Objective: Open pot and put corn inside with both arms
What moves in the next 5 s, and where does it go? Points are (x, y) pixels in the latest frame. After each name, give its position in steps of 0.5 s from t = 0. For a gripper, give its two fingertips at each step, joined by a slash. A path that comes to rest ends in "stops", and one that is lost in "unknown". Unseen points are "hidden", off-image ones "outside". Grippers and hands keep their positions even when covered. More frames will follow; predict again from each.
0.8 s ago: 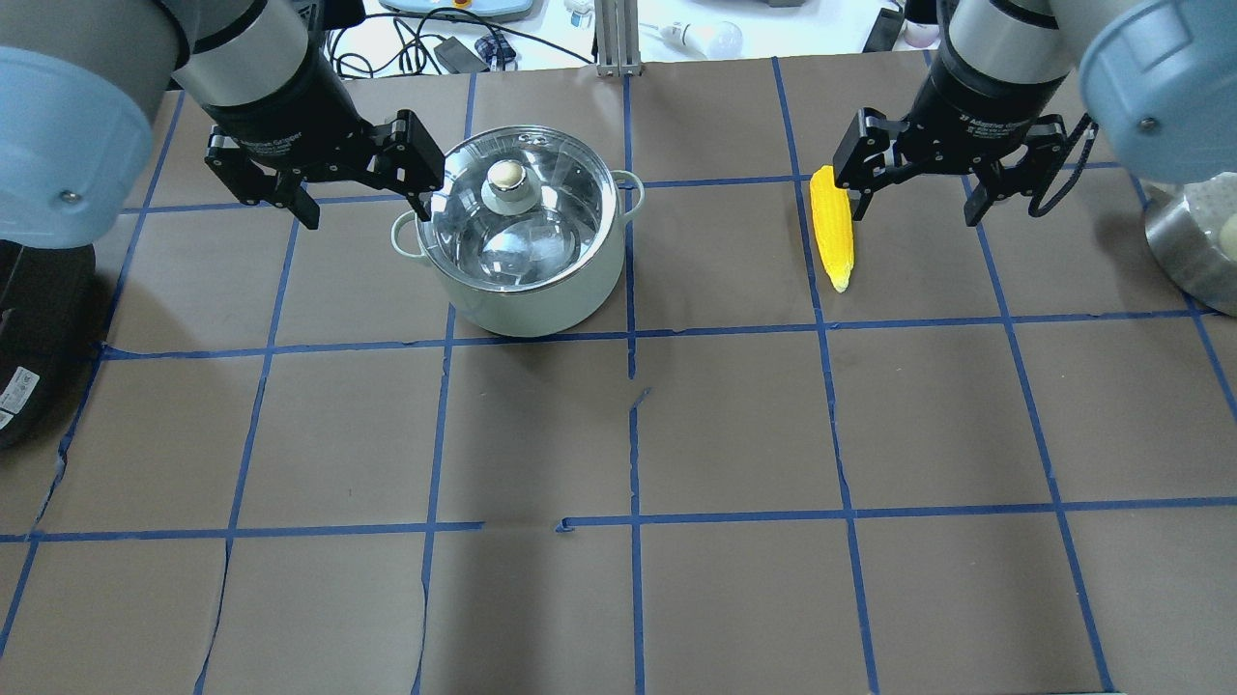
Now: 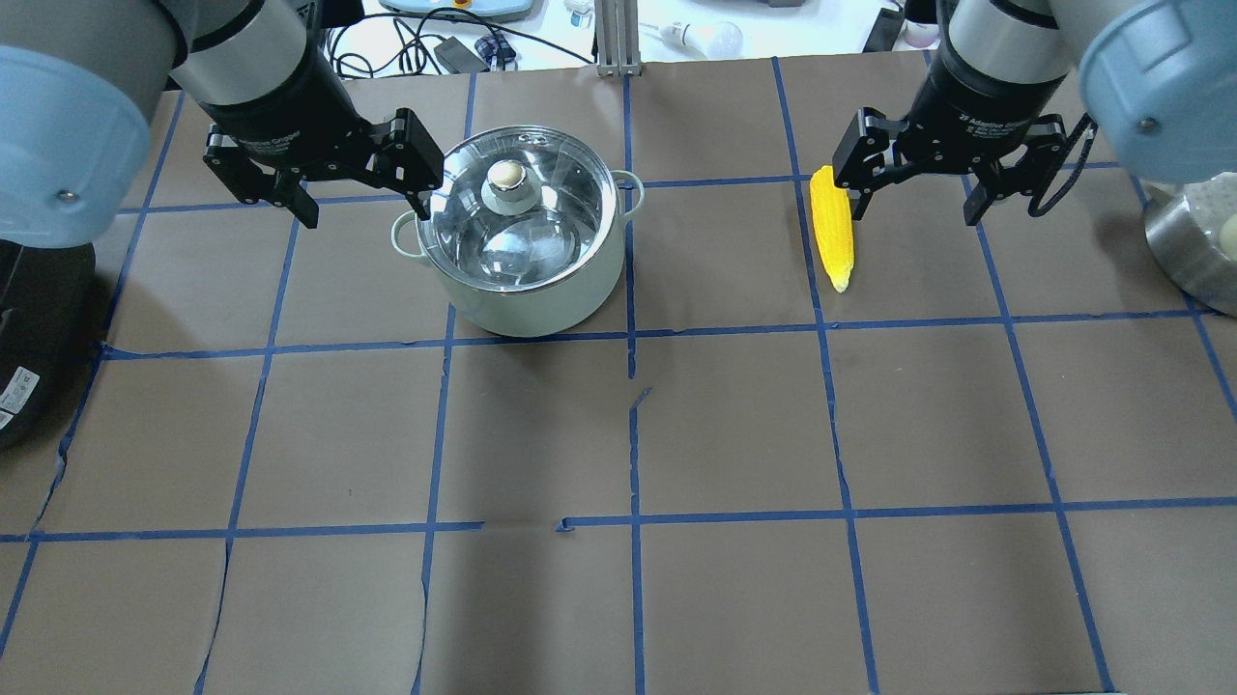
robot's left gripper: (319, 219)/(422, 211) (318, 219)/(422, 211) (317, 219)/(421, 211) (317, 221)/(421, 213) (317, 222)/(421, 215) (316, 222)/(420, 214) (338, 191)/(434, 183) (396, 138)/(479, 127) (471, 161)/(544, 153) (477, 176)/(548, 170) (490, 185)/(529, 183)
robot's right gripper: (861, 211)/(966, 216) (863, 208)/(967, 213) (862, 204)/(966, 210) (861, 203)/(966, 209) (860, 203)/(964, 208) (859, 200)/(963, 206) (860, 201)/(963, 206) (858, 202)/(961, 206) (839, 188)/(931, 193) (816, 182)/(895, 186) (799, 195)/(867, 197)

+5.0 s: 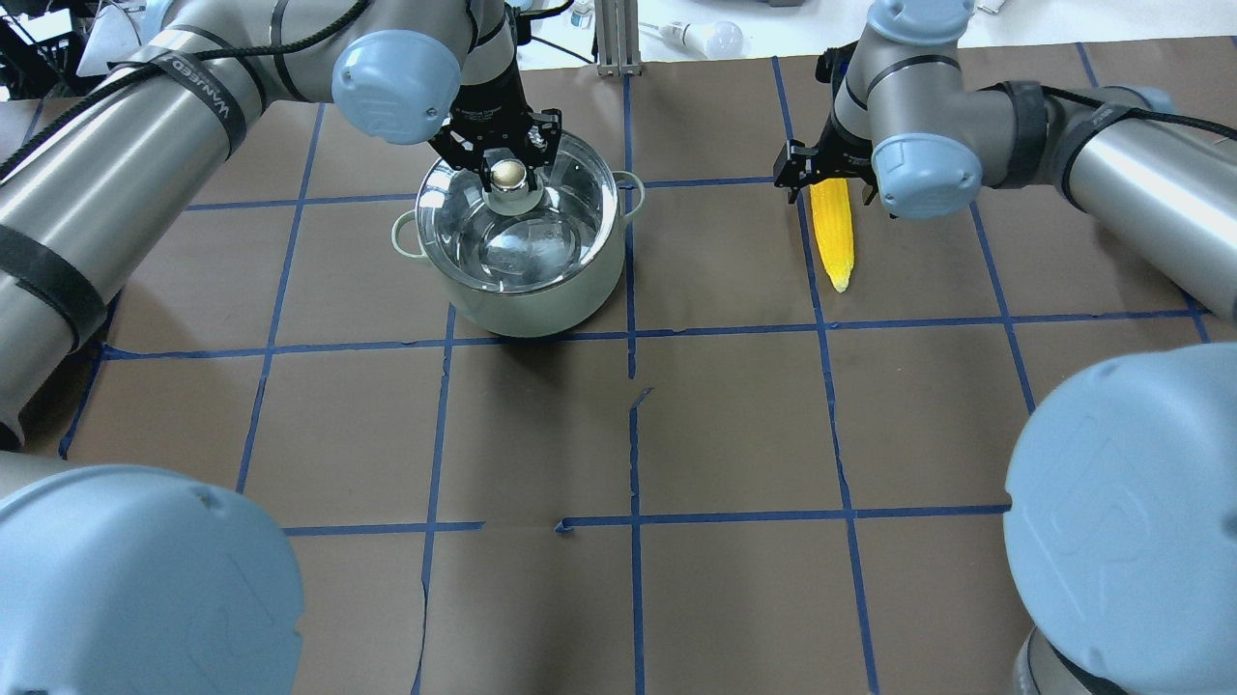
glass pot lid: (516, 208) (479, 180) (441, 154) (331, 193) (227, 225) (211, 306) (238, 329) (260, 345) stops
yellow corn cob: (831, 228) (831, 228) (831, 228) (836, 212) (822, 165) (623, 132) (561, 160) (520, 193) (517, 221) stops
robot's left gripper: (489, 185)/(528, 183) (475, 151)/(516, 148) (406, 124)/(455, 120) (282, 166)/(333, 161) (122, 214)/(169, 213) (174, 288)/(212, 287) (214, 316)/(248, 318) (222, 325)/(260, 325) (181, 290)/(250, 292) (122, 214)/(213, 208) (245, 198)/(351, 190)
robot's right gripper: (798, 196)/(867, 197) (807, 204)/(872, 207) (809, 222)/(868, 226) (826, 207)/(854, 209) (781, 118)/(814, 120) (604, 114)/(632, 116) (518, 148)/(544, 149) (498, 159)/(548, 162) (498, 133)/(575, 139) (626, 102)/(711, 113) (809, 154)/(906, 162)

